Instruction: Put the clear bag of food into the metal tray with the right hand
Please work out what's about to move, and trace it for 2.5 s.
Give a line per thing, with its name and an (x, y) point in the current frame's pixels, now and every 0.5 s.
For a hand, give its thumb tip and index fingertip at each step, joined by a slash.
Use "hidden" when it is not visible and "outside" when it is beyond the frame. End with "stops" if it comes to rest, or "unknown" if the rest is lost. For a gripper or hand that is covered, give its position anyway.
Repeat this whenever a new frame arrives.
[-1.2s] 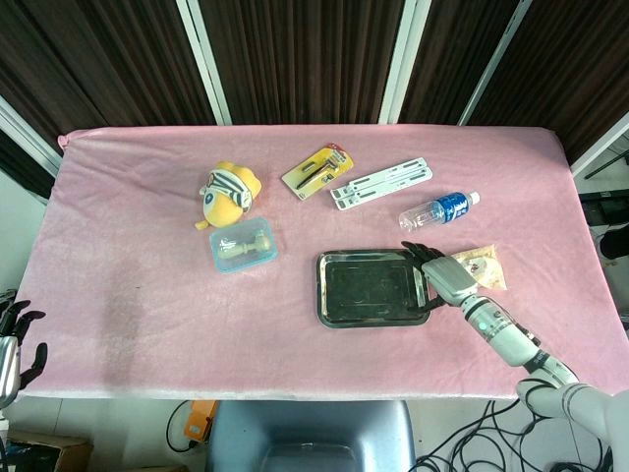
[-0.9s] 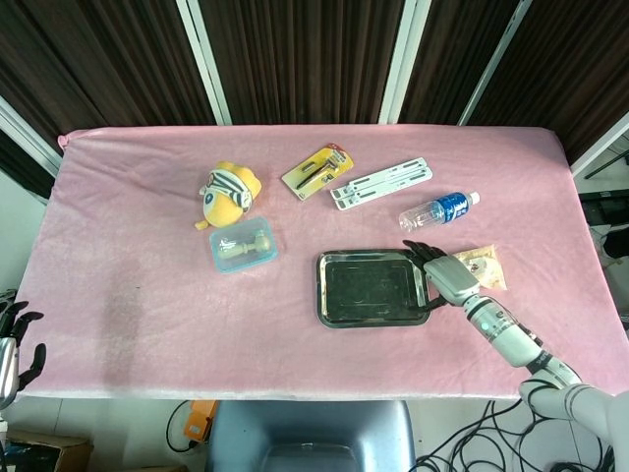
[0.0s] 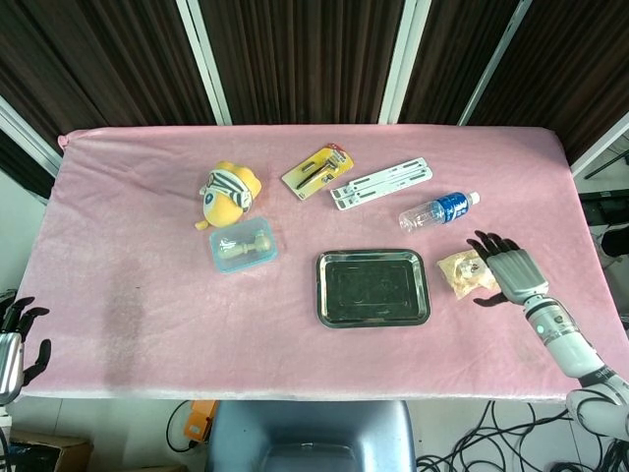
clear bag of food: (472, 270) (472, 270) (468, 262) (424, 274) (405, 291) (404, 295)
right robot hand: (474, 300)/(467, 240) (473, 294)/(469, 246) (470, 271)/(467, 247) (433, 279)/(422, 257) (431, 289)/(425, 235) (473, 287)/(481, 223)

